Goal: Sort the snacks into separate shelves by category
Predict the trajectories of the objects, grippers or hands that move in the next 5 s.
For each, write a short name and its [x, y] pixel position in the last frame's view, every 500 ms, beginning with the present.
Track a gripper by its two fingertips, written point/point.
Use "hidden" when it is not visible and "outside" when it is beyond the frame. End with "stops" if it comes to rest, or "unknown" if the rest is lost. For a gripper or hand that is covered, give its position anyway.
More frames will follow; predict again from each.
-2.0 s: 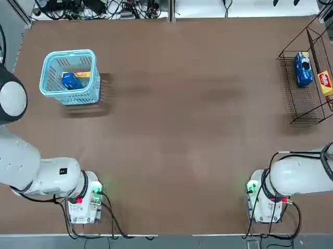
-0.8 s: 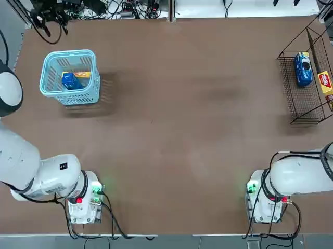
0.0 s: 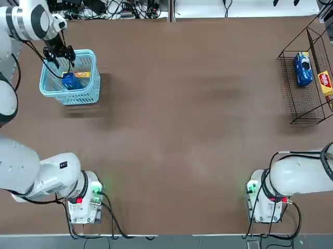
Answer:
blue cookie box: [74, 85] [74, 85] [74, 85] [72, 84] [68, 80] [62, 66] [80, 56] [116, 55] [146, 57] [159, 67] [170, 75]
left gripper: [58, 68]/[73, 66] [58, 77]/[72, 74] [60, 79]/[73, 77] [59, 77]/[72, 76] [56, 72]/[67, 70] [48, 55]/[60, 53] [67, 46]/[78, 44] [106, 47]/[115, 44] [140, 50]/[147, 47] [155, 62]/[161, 59] [167, 72]/[172, 69]

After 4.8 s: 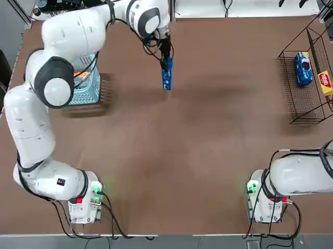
blue cookie box: [167, 73] [174, 79] [181, 84] [185, 87] stops
left gripper: [164, 70]/[169, 66] [172, 76]/[176, 72] [179, 82]/[182, 78] [184, 87]/[186, 82] [184, 89]/[186, 83] [178, 85]/[181, 79] [154, 67]/[156, 61] [129, 49]/[131, 43] [104, 36]/[105, 31] [76, 46]/[78, 41] [47, 55]/[50, 50]
right gripper: [280, 6]/[300, 7] [279, 7]/[300, 8] [279, 8]/[299, 8] [278, 8]/[299, 8] [279, 8]/[299, 8] [274, 9]/[294, 9] [247, 15]/[266, 17] [220, 21]/[238, 25] [198, 26]/[215, 32] [196, 27]/[210, 36] [194, 27]/[206, 41]

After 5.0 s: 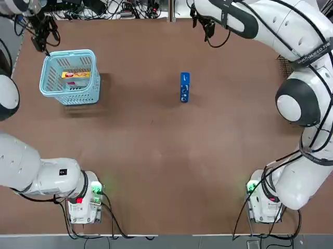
yellow wafer box: [76, 79] [76, 79] [76, 79] [76, 79] [76, 80] [76, 81] [76, 82] [75, 81] [75, 78] [71, 71] [63, 59]
left gripper: [47, 55]/[50, 50] [57, 66]/[59, 62] [66, 78]/[68, 73] [70, 83]/[72, 77] [72, 87]/[74, 79] [73, 89]/[75, 80] [73, 87]/[75, 80] [73, 83]/[75, 79] [72, 80]/[75, 76] [67, 72]/[69, 68] [59, 58]/[62, 53]
right gripper: [194, 27]/[206, 41] [189, 39]/[200, 53] [185, 50]/[195, 64] [184, 54]/[191, 69] [186, 56]/[192, 72] [187, 58]/[192, 74] [186, 62]/[191, 77] [185, 65]/[190, 80] [185, 67]/[190, 82] [185, 69]/[190, 84] [185, 71]/[190, 86]

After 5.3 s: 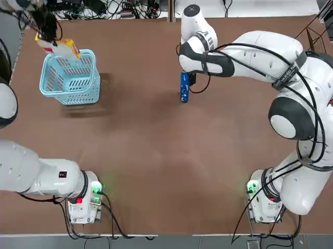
blue cookie box: [185, 87] [185, 87] [185, 87] [185, 87] [185, 87] [184, 86] [186, 85] [194, 83] [213, 84] [236, 80] [261, 71]
yellow wafer box: [58, 47] [72, 39] [78, 39] [82, 40] [83, 41] [84, 41] [84, 40] [90, 40] [115, 45] [140, 47] [162, 55]
left gripper: [54, 45]/[56, 41] [68, 38]/[71, 34] [75, 37]/[77, 33] [79, 38]/[81, 34] [80, 39]/[82, 35] [80, 39]/[82, 35] [81, 39]/[83, 35] [87, 39]/[89, 35] [113, 44]/[115, 40] [139, 46]/[140, 41] [160, 54]/[161, 49]
right gripper: [185, 72]/[190, 87] [185, 73]/[189, 87] [184, 74]/[189, 88] [184, 75]/[188, 88] [184, 77]/[188, 87] [183, 79]/[187, 85] [185, 77]/[190, 82] [192, 74]/[200, 78] [208, 71]/[218, 73] [229, 67]/[241, 67] [252, 60]/[264, 57]

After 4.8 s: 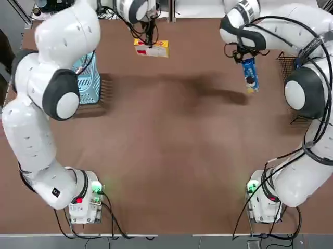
blue cookie box: [250, 75] [274, 66] [286, 65] [292, 68] [297, 75] [300, 80] [304, 83] [307, 83] [306, 83] [304, 83] [300, 83]
yellow wafer box: [151, 48] [174, 64] [184, 77] [187, 82] [188, 85] stops
left gripper: [150, 47]/[151, 43] [172, 64]/[173, 59] [182, 78]/[183, 73] [185, 84]/[185, 78] [187, 87]/[187, 81] [187, 89]/[187, 81] [186, 83]/[186, 76] [181, 67]/[182, 61] [164, 47]/[164, 42] [143, 33]/[144, 27] [123, 24]/[124, 19]
right gripper: [242, 63]/[254, 61] [264, 56]/[276, 53] [275, 56]/[287, 53] [281, 60]/[294, 56] [286, 67]/[299, 64] [290, 73]/[304, 70] [294, 76]/[308, 74] [298, 77]/[312, 75] [297, 78]/[313, 76] [291, 78]/[313, 76] [284, 76]/[305, 76]

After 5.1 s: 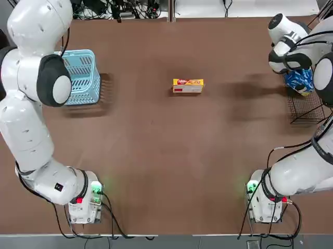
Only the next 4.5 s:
left gripper: [119, 22]/[120, 17] [94, 14]/[95, 9] outside outside outside outside outside outside outside outside
right gripper: [283, 76]/[303, 76] [268, 73]/[286, 72] [243, 65]/[259, 66] [228, 55]/[240, 64] [218, 50]/[228, 64] [217, 51]/[225, 66] [217, 52]/[223, 67] [217, 46]/[222, 64] [217, 50]/[220, 68] [216, 59]/[219, 77]

